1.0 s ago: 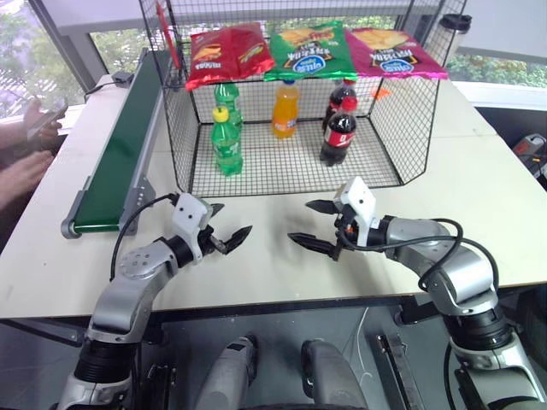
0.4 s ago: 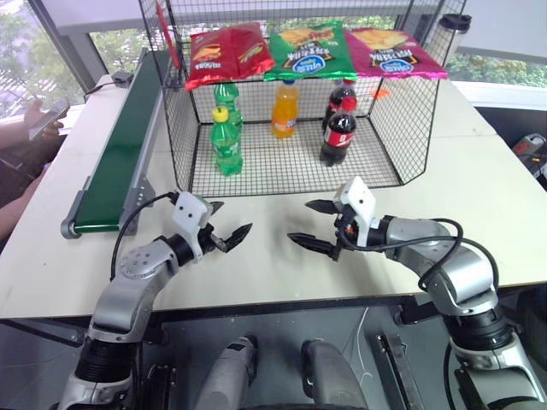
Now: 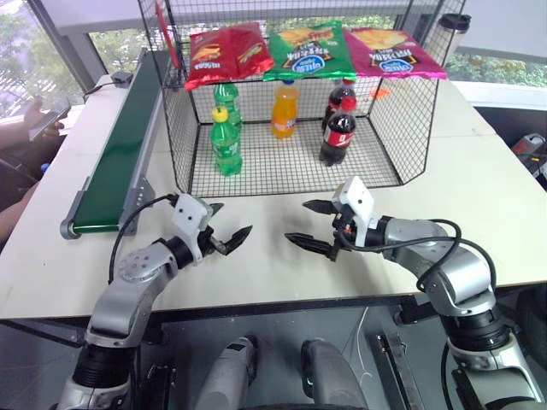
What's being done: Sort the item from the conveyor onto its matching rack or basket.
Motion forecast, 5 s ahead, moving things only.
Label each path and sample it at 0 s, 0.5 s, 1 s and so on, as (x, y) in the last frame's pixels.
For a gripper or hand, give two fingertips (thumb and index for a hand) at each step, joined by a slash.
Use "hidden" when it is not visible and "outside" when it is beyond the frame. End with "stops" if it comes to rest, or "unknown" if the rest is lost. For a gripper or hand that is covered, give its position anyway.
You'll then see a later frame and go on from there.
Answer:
orange soda bottle with blue cap: (50, 184) (31, 115) (138, 49) (131, 67) (121, 88) (111, 108) (101, 135) (92, 161) (91, 161) (151, 158) (221, 157)
left gripper: (224, 204)/(253, 225) (220, 202)/(250, 222) (217, 201)/(248, 220) (180, 192)/(215, 207) (135, 182)/(174, 191) (89, 171)/(133, 175) (87, 179)/(128, 180) (86, 183)/(123, 182) (87, 184)/(123, 181) (142, 179)/(175, 187) (208, 176)/(235, 194)
right gripper: (302, 204)/(284, 235) (302, 204)/(284, 235) (303, 203)/(285, 234) (298, 201)/(281, 233) (293, 198)/(277, 233) (288, 196)/(273, 232) (288, 192)/(273, 228) (288, 190)/(273, 226) (289, 190)/(273, 225) (286, 173)/(269, 211) (282, 155)/(264, 195)
hand on the right: outside (19, 97)/(44, 102) (129, 24)/(140, 24) outside outside outside outside outside outside outside outside

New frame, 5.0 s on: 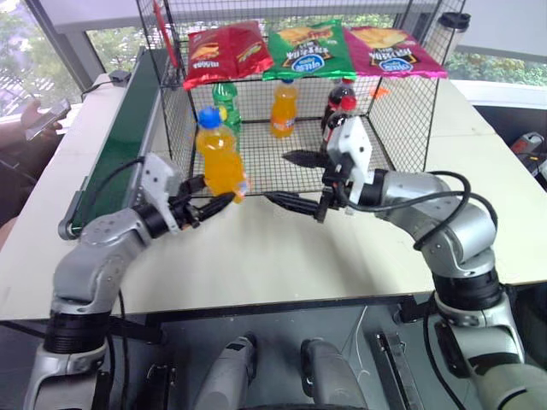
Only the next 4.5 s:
orange soda bottle with blue cap: (221, 157) (258, 168) (272, 173) (274, 172) (274, 162) (274, 147) (274, 132) (278, 136) (284, 143) (290, 150)
left gripper: (208, 176)/(235, 194) (243, 182)/(267, 205) (257, 187)/(280, 212) (259, 186)/(282, 213) (250, 183)/(278, 213) (232, 186)/(262, 209) (214, 190)/(247, 205) (212, 190)/(245, 204) (214, 190)/(247, 205) (216, 190)/(250, 205)
right gripper: (282, 155)/(264, 195) (280, 147)/(257, 183) (278, 144)/(252, 178) (277, 146)/(254, 174) (277, 139)/(255, 161) (278, 128)/(256, 143) (279, 117)/(258, 124) (283, 111)/(260, 119) (290, 101)/(262, 115) (297, 90)/(265, 110)

